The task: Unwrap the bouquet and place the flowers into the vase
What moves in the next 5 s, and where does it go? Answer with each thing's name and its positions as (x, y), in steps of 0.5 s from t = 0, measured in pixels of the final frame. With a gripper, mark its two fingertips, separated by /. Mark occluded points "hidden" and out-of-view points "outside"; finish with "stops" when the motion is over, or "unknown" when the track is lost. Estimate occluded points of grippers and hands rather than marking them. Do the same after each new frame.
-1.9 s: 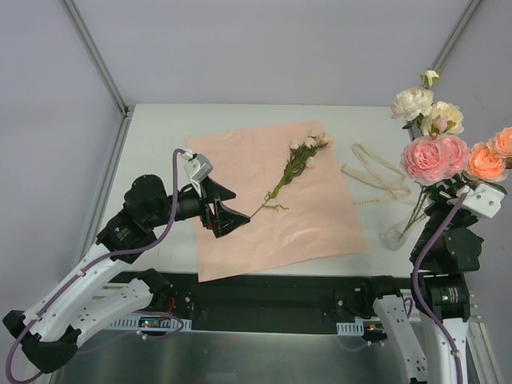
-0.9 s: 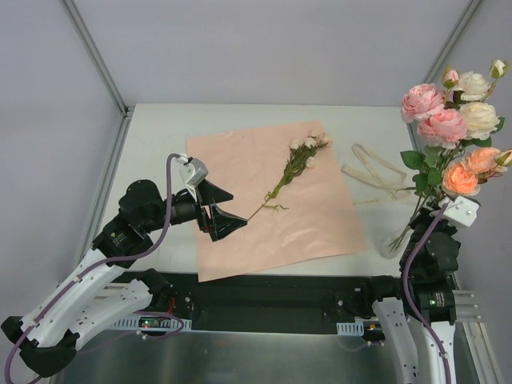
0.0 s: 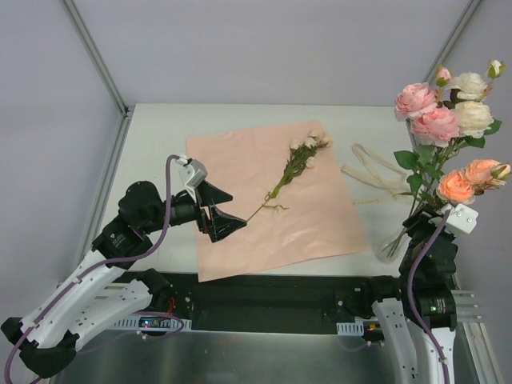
cream rose spray: (295, 166) (295, 166) (295, 166) (295, 166) (295, 166) (295, 166) (289, 147) (282, 122) (268, 91) (259, 75) (277, 88)
robot's left gripper: (233, 196)/(247, 220) (237, 197)/(251, 219) (238, 196)/(252, 218) (243, 198)/(257, 213) (249, 199)/(264, 205) (247, 212)/(257, 216) (250, 219)/(254, 220) (252, 208)/(252, 208) (237, 186)/(237, 186) (221, 194)/(222, 194) (223, 205)/(224, 206)
robot's right gripper: (425, 205)/(442, 214) (421, 206)/(447, 220) (423, 210)/(450, 226) (428, 220)/(460, 239) (415, 231)/(456, 241) (371, 246)/(406, 236) (349, 246)/(373, 233) (333, 229)/(349, 220) (280, 213)/(304, 198) (252, 148)/(276, 147) (251, 137)/(264, 137)

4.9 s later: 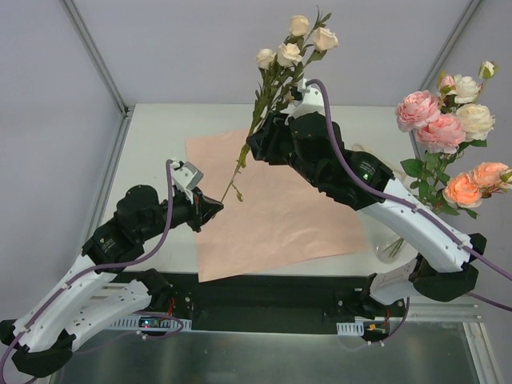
cream rose spray: (278, 87) (275, 96) (365, 135) (290, 152) (286, 147) (287, 142) (286, 137) (291, 147) (292, 156) (289, 155) (381, 159)
robot's left gripper: (223, 204)/(223, 204) (224, 207)/(230, 215) (228, 207)/(241, 227) (259, 210)/(265, 229) (272, 206)/(274, 222) (270, 204)/(274, 212) (267, 203)/(267, 204) (265, 222)/(265, 223) (263, 236)/(263, 236) (263, 238)/(263, 239) (266, 226)/(264, 242)
robot's right gripper: (250, 137)/(264, 138) (256, 140)/(257, 140) (335, 182)/(335, 182) (294, 196)/(294, 196) (279, 189)/(279, 188) (270, 181)/(270, 181) (268, 177)/(290, 176) (266, 198)/(289, 182) (264, 210)/(276, 191) (261, 202)/(264, 198) (305, 196)/(305, 196)

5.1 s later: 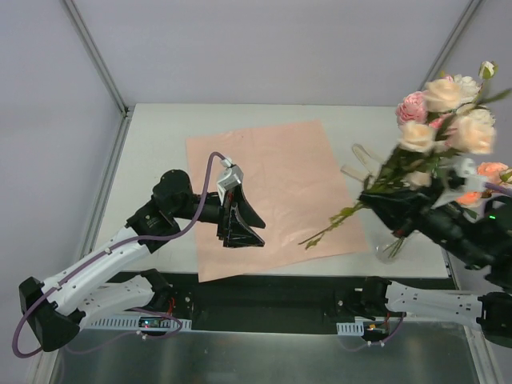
cream rose spray: (416, 160) (475, 184) (488, 190) (483, 188) (476, 178) (468, 167) (468, 174) (472, 183) (470, 190) (456, 183) (450, 186)
pink peony stem: (426, 149) (426, 149) (426, 149) (426, 149) (426, 149) (426, 149) (426, 149) (427, 149) (429, 146) (433, 136) (423, 134)
orange rose stem: (462, 194) (462, 194) (462, 194) (462, 194) (462, 194) (462, 194) (462, 194) (462, 194) (457, 192) (440, 186) (432, 184)
clear glass vase: (394, 246) (394, 246) (394, 246) (394, 246) (394, 246) (394, 246) (394, 246) (394, 246) (391, 246) (382, 248) (378, 249)
robot's left gripper: (266, 225)/(265, 241) (271, 220)/(273, 234) (277, 216)/(280, 227) (277, 216)/(281, 227) (277, 216)/(281, 227) (277, 215)/(280, 227) (275, 215)/(279, 228) (270, 218)/(272, 233) (268, 219)/(269, 234) (266, 220)/(268, 236) (272, 216)/(277, 226)
robot's right gripper: (360, 192)/(361, 191) (446, 193)/(446, 193) (474, 195)/(475, 195) (475, 193)/(476, 193) (462, 193)/(463, 193) (449, 194)/(450, 194) (439, 203)/(439, 203) (439, 210)/(439, 210) (436, 210)/(436, 211) (418, 206)/(418, 206) (405, 212)/(405, 212)

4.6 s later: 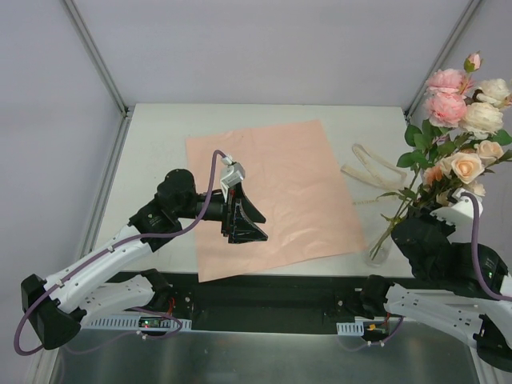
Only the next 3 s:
cream rose spray: (452, 181) (449, 187) (445, 194) (447, 200) (453, 206) (453, 210) (450, 210)
pink peony stem: (434, 134) (419, 135) (404, 136) (400, 139) (406, 148) (407, 156) (406, 156)
white peony stem: (466, 138) (450, 136) (435, 134) (430, 135) (433, 140) stops
orange rose stem: (436, 185) (431, 183) (426, 182) (426, 184) (430, 189) stops
robot's left gripper: (266, 220)/(268, 236) (273, 215)/(279, 224) (276, 212)/(282, 221) (289, 209)/(296, 217) (328, 204)/(335, 210) (344, 204)/(351, 210) (336, 208)/(345, 215)
robot's right gripper: (414, 208)/(414, 208) (402, 213)/(402, 214) (402, 215)/(404, 217) (403, 218)/(406, 220) (402, 219)/(410, 227) (400, 219)/(415, 235) (447, 237)/(458, 245)

